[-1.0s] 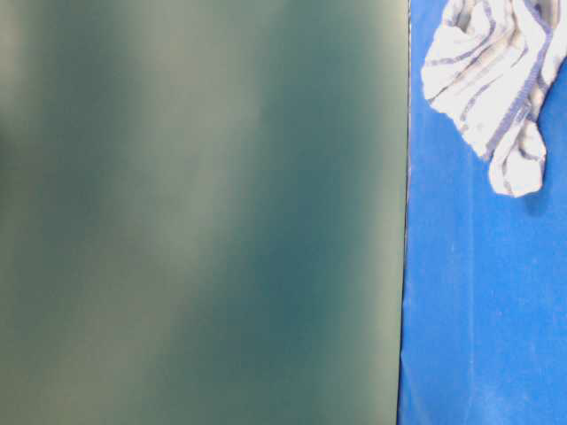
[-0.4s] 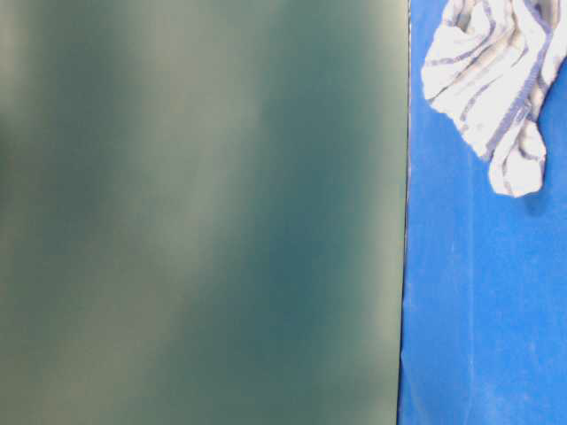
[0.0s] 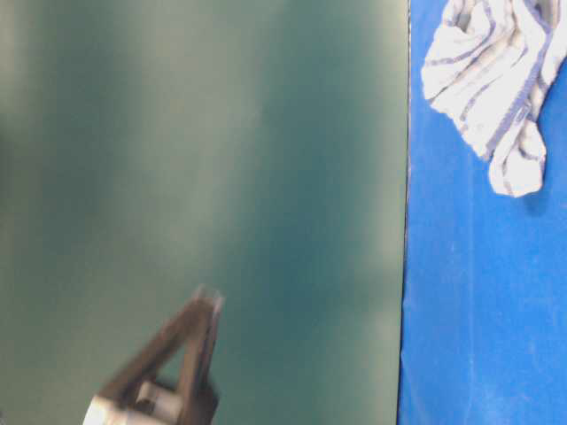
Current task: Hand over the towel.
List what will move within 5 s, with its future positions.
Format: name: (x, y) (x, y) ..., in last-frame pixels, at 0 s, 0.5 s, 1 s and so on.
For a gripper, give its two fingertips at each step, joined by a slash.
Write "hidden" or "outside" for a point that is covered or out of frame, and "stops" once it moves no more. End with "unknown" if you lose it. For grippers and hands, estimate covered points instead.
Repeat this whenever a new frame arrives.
white towel with blue stripes: (496, 81) (496, 81) (505, 73) (422, 101) (346, 134) (304, 188) (261, 243) (230, 299) (249, 354) (250, 356) (238, 311)
left gripper: (218, 297)/(202, 289) (451, 147)/(442, 138) (539, 104)/(528, 96) (396, 151)/(388, 144) (269, 201)/(262, 195) (217, 260)/(207, 253) (165, 319)/(152, 311) (123, 368)/(108, 359) (131, 370)/(118, 359) (140, 369)/(128, 359) (130, 378)/(117, 370)
right gripper: outside outside outside outside outside outside outside (191, 208)/(179, 213) (197, 345)/(188, 335) (195, 331)/(189, 321) (186, 276)/(181, 266)

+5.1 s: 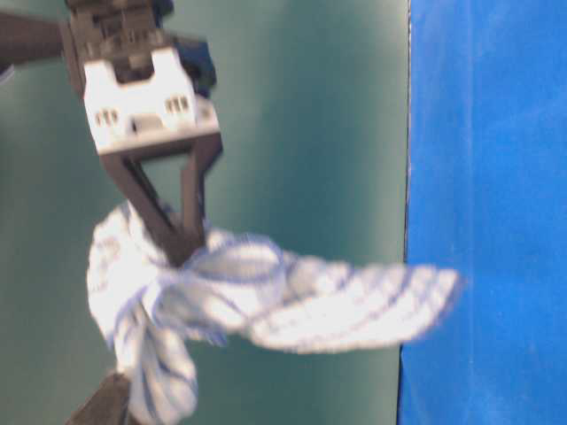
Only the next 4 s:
white towel with blue stripes: (235, 301) (211, 147) (346, 161) (468, 175) (517, 187) (512, 193) (511, 194) stops
right gripper: (184, 264)/(179, 254) (160, 91)/(153, 85) (304, 125)/(298, 118) (445, 155)/(439, 148) (541, 163)/(538, 153) (531, 163)/(533, 146) outside outside outside

